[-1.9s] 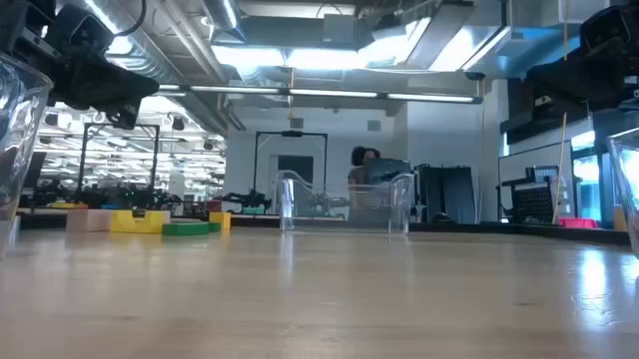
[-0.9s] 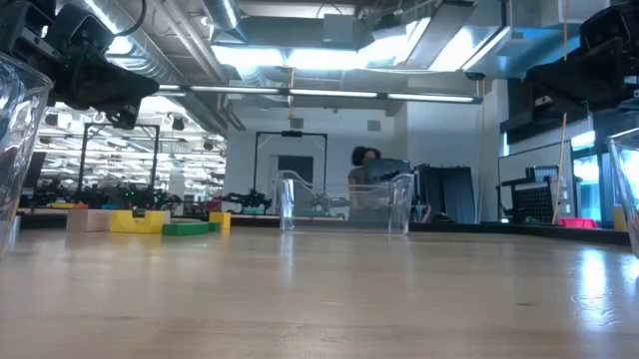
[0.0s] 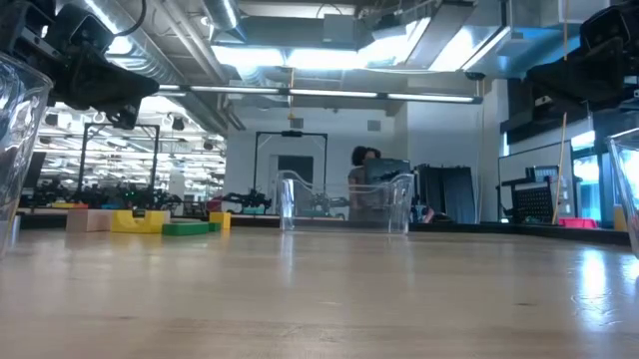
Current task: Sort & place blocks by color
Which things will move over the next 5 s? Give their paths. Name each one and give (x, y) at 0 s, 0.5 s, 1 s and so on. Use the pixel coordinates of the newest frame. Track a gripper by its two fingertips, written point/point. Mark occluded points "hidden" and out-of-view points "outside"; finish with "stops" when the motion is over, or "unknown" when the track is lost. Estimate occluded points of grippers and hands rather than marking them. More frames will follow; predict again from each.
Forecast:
robot's right gripper: (527, 76)/(524, 78) (527, 76)/(524, 78) (527, 76)/(524, 78) (527, 76)/(524, 78) (527, 76)/(524, 78) (527, 76)/(524, 78) (527, 76)/(524, 78) (527, 76)/(524, 78) (527, 76)/(524, 78) (530, 37)/(526, 40) outside

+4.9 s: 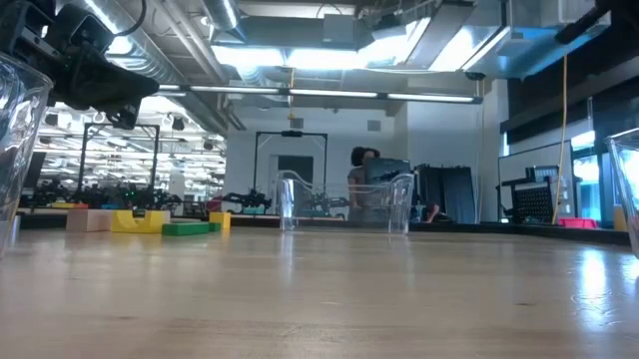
robot's left gripper: (156, 88)/(156, 88) (156, 88)/(156, 88) (156, 88)/(156, 88) (158, 65)/(158, 65) (158, 35)/(158, 35) outside (195, 23)/(194, 16) (214, 39)/(218, 15) (219, 39)/(222, 14) (218, 41)/(220, 16) (196, 130)/(197, 121)
robot's right gripper: outside outside outside outside (436, 12)/(435, 12) outside outside outside stops

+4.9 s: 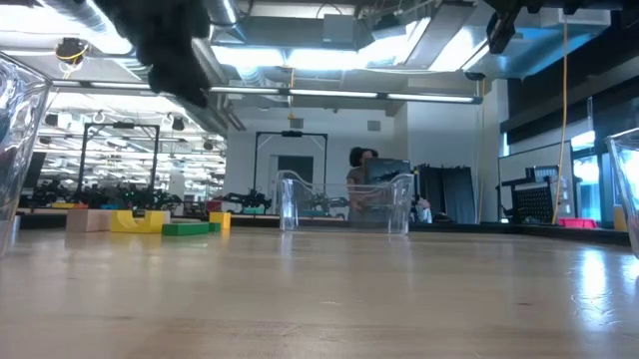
yellow arch block: (140, 221) (140, 221) (140, 221) (152, 205) (183, 165) (214, 124) hidden hidden hidden hidden hidden
robot's left gripper: (205, 110)/(208, 96) (188, 164)/(183, 165) (174, 191)/(163, 192) (161, 214)/(145, 217) (153, 227)/(138, 231) (205, 174)/(202, 174) outside outside outside outside outside

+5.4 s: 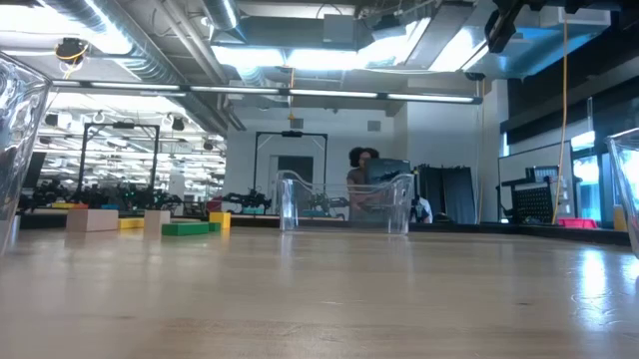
yellow triangular block: (130, 223) (130, 223) (130, 223) (130, 223) (130, 223) (130, 223) (130, 223) (153, 168) (177, 112) (204, 40) (231, 8)
robot's left gripper: outside (183, 8)/outside (177, 83)/(193, 81) (133, 188)/(153, 189) (125, 203)/(146, 204) (119, 209)/(146, 212) (120, 227)/(146, 229) (140, 212)/(152, 212) (182, 121)/(189, 113) (213, 36)/(215, 21) (241, 8)/outside

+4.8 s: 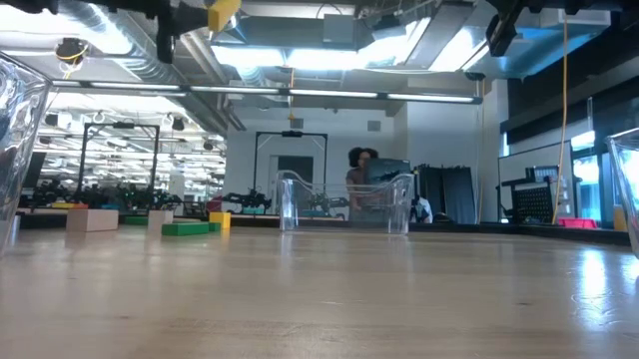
yellow triangular block: (224, 12) (242, 1) (247, 1) hidden hidden hidden hidden hidden hidden hidden hidden
robot's left gripper: (232, 14)/outside outside outside outside outside outside outside outside outside outside outside

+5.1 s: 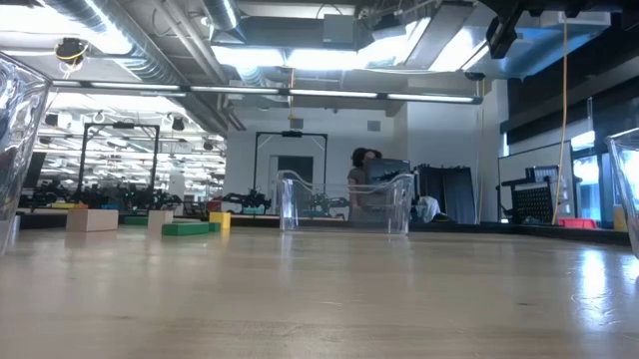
yellow cube block: (220, 220) (220, 220) (220, 220) (220, 220) (220, 220) (220, 220) (220, 220) (220, 220) (225, 212) (259, 110) (252, 22)
robot's left gripper: outside outside (222, 5)/outside (208, 119)/(227, 115) (220, 182)/(240, 182) (211, 192)/(235, 192) (213, 205)/(238, 202) (207, 224)/(232, 224) (219, 221)/(230, 220) (262, 114)/(271, 108) (253, 24)/(258, 10)

